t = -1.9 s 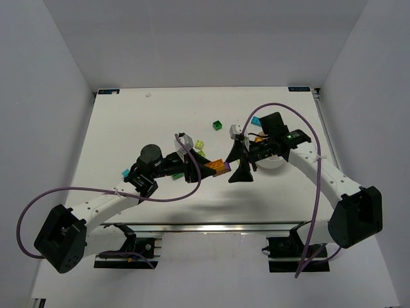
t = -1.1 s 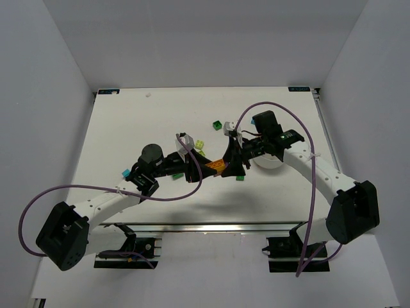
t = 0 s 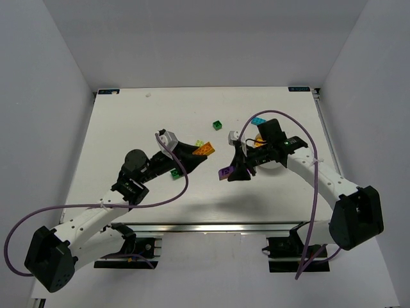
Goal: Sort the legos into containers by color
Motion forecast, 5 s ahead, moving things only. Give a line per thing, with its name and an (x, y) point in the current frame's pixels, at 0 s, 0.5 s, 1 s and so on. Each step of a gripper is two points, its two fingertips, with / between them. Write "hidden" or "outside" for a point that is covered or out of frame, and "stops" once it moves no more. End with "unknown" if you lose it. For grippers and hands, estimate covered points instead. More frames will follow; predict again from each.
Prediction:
orange lego brick: (204, 150) (197, 150) (193, 154) (218, 150) (250, 137) (258, 133) (259, 136) stops
purple lego brick: (226, 173) (237, 155) hidden hidden (288, 123) (288, 126) (289, 128) (289, 129) (288, 130) (286, 131) (280, 136)
robot's left gripper: (203, 149)/(207, 156) (195, 149)/(200, 155) (189, 154)/(195, 160) (213, 151)/(217, 157) (250, 137)/(253, 138) (255, 135)/(259, 134) (257, 137)/(262, 135) (256, 138)/(261, 136) (257, 139)/(262, 136) (256, 139)/(263, 136) (252, 126)/(260, 124)
robot's right gripper: (227, 179)/(226, 172) (238, 161)/(241, 154) (254, 142)/(259, 135) (268, 134)/(274, 128) (288, 129)/(297, 125) (287, 133)/(296, 129) (286, 134)/(295, 130) (286, 135)/(295, 131) (286, 136)/(294, 132) (285, 136)/(294, 132) (277, 145)/(284, 141)

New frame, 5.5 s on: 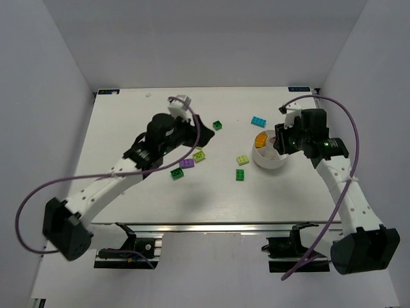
purple lego brick: (274, 140) hidden hidden (268, 155) stops
purple lego brick: (186, 163) (186, 163) (186, 163) (186, 163) hidden hidden hidden hidden (200, 145) (230, 147) (259, 149)
robot's left gripper: (200, 129)/(213, 131) (157, 147)/(175, 150) (152, 149)/(174, 153) (164, 157)/(175, 159) (182, 162)/(193, 172) (190, 149)/(197, 162) (186, 154)/(191, 166) (186, 160)/(191, 170) (193, 145)/(197, 152) (236, 147)/(238, 152) (258, 148)/(260, 155)
robot's right gripper: (275, 145)/(282, 143) (271, 155)/(279, 154) (268, 156)/(279, 156) (266, 154)/(283, 152) (255, 184)/(259, 164) (253, 189)/(255, 166) (253, 189)/(255, 166) (253, 189)/(255, 167) (261, 160)/(261, 160) (292, 130)/(292, 130) (266, 133)/(276, 130)

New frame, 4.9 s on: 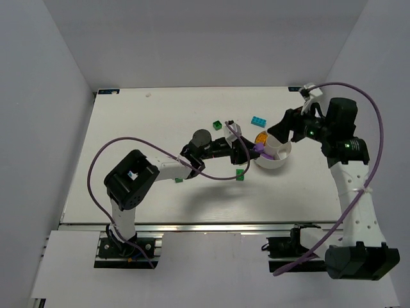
purple lego brick: (259, 148) (263, 150) (265, 148) (270, 145) (271, 145) (270, 147) (269, 153) stops
dark green rectangular lego brick: (178, 175) (178, 175) (178, 175) (178, 175) hidden hidden (178, 175) (178, 175) (178, 175) (181, 174) (196, 166)
robot's left gripper: (258, 147)/(259, 154) (261, 147)/(263, 154) (263, 146)/(266, 154) (255, 140)/(262, 156) (214, 137)/(230, 152) (181, 156)/(200, 169) (176, 163)/(195, 169) (168, 169)/(186, 165) (169, 176)/(184, 171) (176, 175)/(183, 173) (192, 164)/(200, 164)
robot's right gripper: (268, 129)/(280, 124) (262, 144)/(269, 143) (263, 149)/(265, 149) (270, 147)/(272, 147) (270, 146)/(271, 144) (272, 148)/(273, 147) (271, 152)/(276, 146) (266, 152)/(281, 138) (266, 151)/(283, 141) (268, 149)/(286, 140) (276, 145)/(281, 143)

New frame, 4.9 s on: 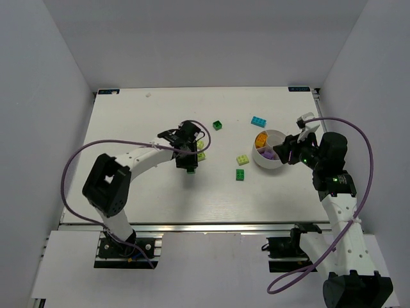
dark green rectangular lego brick: (190, 169) (239, 142) (267, 132) (276, 132) (276, 139) hidden hidden hidden hidden hidden hidden
dark green rectangular lego brick: (240, 175) (240, 175) (240, 175) (240, 175) (240, 175) (240, 175) (240, 175) (240, 175) hidden (234, 169) (223, 157)
robot's left gripper: (188, 167)/(195, 167) (234, 143)/(238, 146) (270, 129)/(273, 134) (279, 126)/(282, 131) (275, 131)/(280, 136) (272, 132)/(275, 135) (209, 110)/(220, 114) (167, 149)/(185, 156) stops
robot's right gripper: (274, 146)/(283, 142) (291, 135)/(291, 135) (299, 132)/(299, 132) (299, 135)/(299, 135) (297, 136)/(303, 135) (282, 144)/(294, 138) (257, 182)/(261, 163) (245, 188)/(244, 169) (239, 182)/(239, 167) (238, 181)/(238, 172) (247, 139)/(247, 138)

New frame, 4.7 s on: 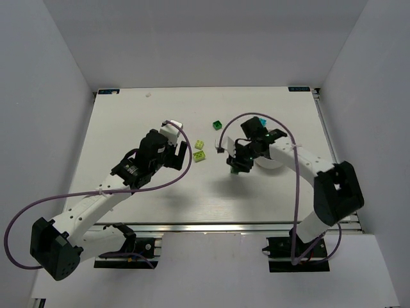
dark green rectangular lego brick: (234, 169) (217, 151) (220, 150) (220, 150) (220, 150) (220, 148) hidden hidden (276, 142) hidden hidden
robot's left gripper: (164, 147)/(183, 155) (166, 148)/(184, 156) (165, 149)/(184, 157) (165, 149)/(183, 157) (165, 149)/(183, 157) (165, 149)/(183, 157) (165, 149)/(184, 157) (166, 149)/(185, 158) (173, 149)/(190, 158) (213, 122)/(221, 124) (208, 128)/(225, 122)
robot's right gripper: (235, 172)/(235, 164) (249, 147)/(253, 141) (225, 156)/(231, 142) (226, 158)/(223, 141) (221, 151)/(220, 147) (223, 139)/(224, 133) (261, 127)/(266, 123) (271, 138)/(276, 134) (271, 143)/(281, 136) (270, 144)/(280, 137) (270, 141)/(274, 139)

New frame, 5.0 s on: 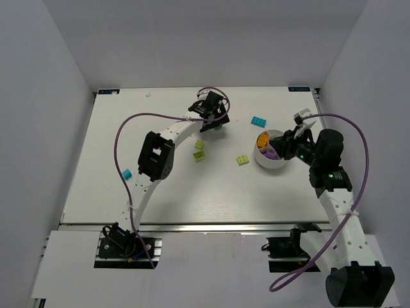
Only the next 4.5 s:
small dark green square lego brick: (217, 125) (217, 125) (219, 126) (220, 130) (236, 124) (255, 131) (274, 139) stops
robot's left gripper: (208, 128)/(225, 122) (213, 126)/(224, 121) (216, 126)/(223, 123) (216, 130)/(223, 129) (235, 121)/(242, 122) (270, 130)/(276, 132) (273, 135)/(278, 137) (272, 134)/(280, 137) (269, 128)/(269, 128) (170, 138)/(190, 145)
robot's right gripper: (270, 141)/(274, 139) (270, 141)/(274, 139) (271, 140)/(275, 138) (272, 140)/(275, 138) (279, 137)/(282, 136) (289, 135)/(292, 134) (289, 134)/(292, 134) (287, 135)/(293, 134) (269, 149)/(281, 139) (252, 166)/(250, 146)

